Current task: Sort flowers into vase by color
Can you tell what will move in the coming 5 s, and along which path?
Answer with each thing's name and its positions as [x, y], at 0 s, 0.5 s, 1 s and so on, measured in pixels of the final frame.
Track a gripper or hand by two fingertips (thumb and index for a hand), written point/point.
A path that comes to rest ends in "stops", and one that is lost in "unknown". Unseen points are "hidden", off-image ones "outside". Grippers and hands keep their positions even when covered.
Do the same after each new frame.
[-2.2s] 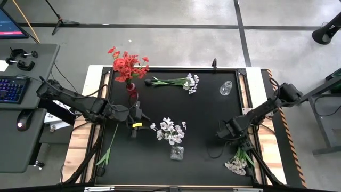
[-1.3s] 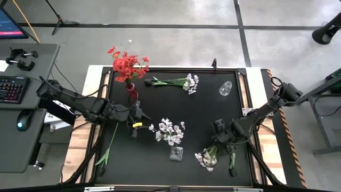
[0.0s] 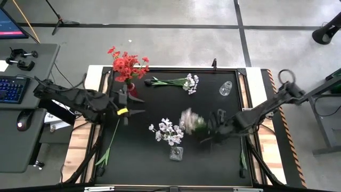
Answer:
pale pink flower bunch: [196, 125] [201, 115] [192, 122] [185, 126] [184, 129] [182, 135] stops
left gripper: [144, 102]/[145, 111] [144, 99]/[145, 109] [145, 98]/[147, 107] [145, 97]/[147, 106] [144, 95]/[147, 104] [144, 95]/[146, 103] [143, 91]/[146, 98] [146, 85]/[149, 91] [154, 80]/[156, 87] [157, 79]/[159, 85] [158, 78]/[159, 84]
right gripper: [201, 133]/[202, 135] [197, 131]/[197, 133] [187, 136]/[188, 138] [182, 137]/[183, 139] [182, 136]/[183, 141] [194, 130]/[196, 142] [205, 117]/[208, 129] [197, 101]/[202, 111] [189, 87]/[193, 97] [180, 79]/[183, 89] [177, 79]/[178, 85]

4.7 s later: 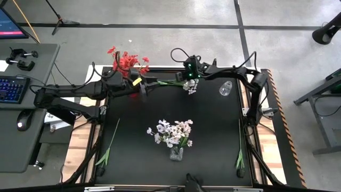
white flower bunch: [180, 83] [180, 83] [186, 91] [192, 99] [202, 104] [203, 105] [203, 105] [203, 105] [201, 102] stops
black tulip with green stem: [164, 82] [164, 82] [165, 86] [167, 89] stops
right gripper: [176, 77]/[178, 87] [177, 81]/[178, 84] [183, 87]/[183, 90] [188, 93]/[187, 97] [209, 100]/[208, 105] [205, 98]/[207, 105] [196, 94]/[199, 101] [191, 97]/[194, 104] [189, 95]/[190, 102] stops
human hand: outside outside outside outside outside outside outside outside [214, 191]/[215, 188] [196, 189]/[198, 183] outside

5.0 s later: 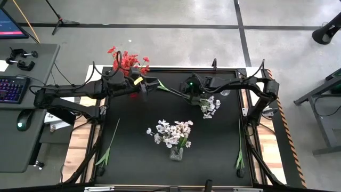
white flower bunch: [201, 102] [201, 102] [200, 99] [200, 98] [200, 98] [201, 99] [204, 99] [208, 101] stops
right gripper: [186, 95]/[189, 102] [186, 95]/[188, 101] [186, 93]/[186, 98] [185, 92]/[185, 97] [186, 92]/[185, 97] [188, 93]/[187, 97] [191, 93]/[189, 98] [200, 97]/[198, 103] [200, 95]/[198, 102] stops
human hand: outside [196, 191]/[200, 188] [191, 191]/[194, 187] [188, 191]/[190, 186] [187, 190]/[189, 185] [189, 190]/[189, 184] [192, 189]/[189, 183] [189, 191]/[191, 189] outside outside outside

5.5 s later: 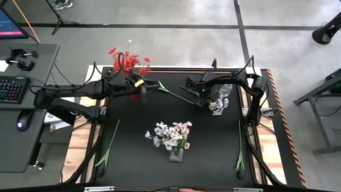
right gripper: [197, 96]/[194, 102] [197, 97]/[194, 103] [193, 94]/[190, 101] [191, 93]/[188, 99] [190, 92]/[187, 99] [188, 92]/[185, 98] [188, 91]/[185, 98] [187, 91]/[184, 98] [187, 92]/[185, 98] [189, 94]/[187, 101] [190, 95]/[187, 102]
human hand: [182, 191]/[180, 189] [199, 188]/[198, 181] outside outside outside [182, 191]/[185, 189] [180, 191]/[184, 182] [179, 191]/[182, 187] outside outside outside

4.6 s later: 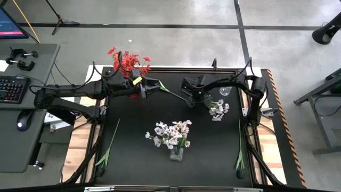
left gripper: [159, 80]/[161, 86] [163, 83]/[165, 89] [163, 82]/[165, 89] [164, 81]/[166, 88] [164, 81]/[166, 88] [164, 81]/[166, 88] [164, 81]/[166, 88] [164, 81]/[166, 89] [165, 82]/[166, 90] stops
right gripper: [190, 94]/[187, 101] [190, 95]/[187, 102] [193, 98]/[190, 105] [197, 100]/[194, 107] [196, 99]/[194, 106] [195, 98]/[193, 104] [194, 97]/[191, 103] [193, 97]/[191, 104] [194, 98]/[191, 105] [195, 100]/[192, 106] [196, 101]/[193, 108]

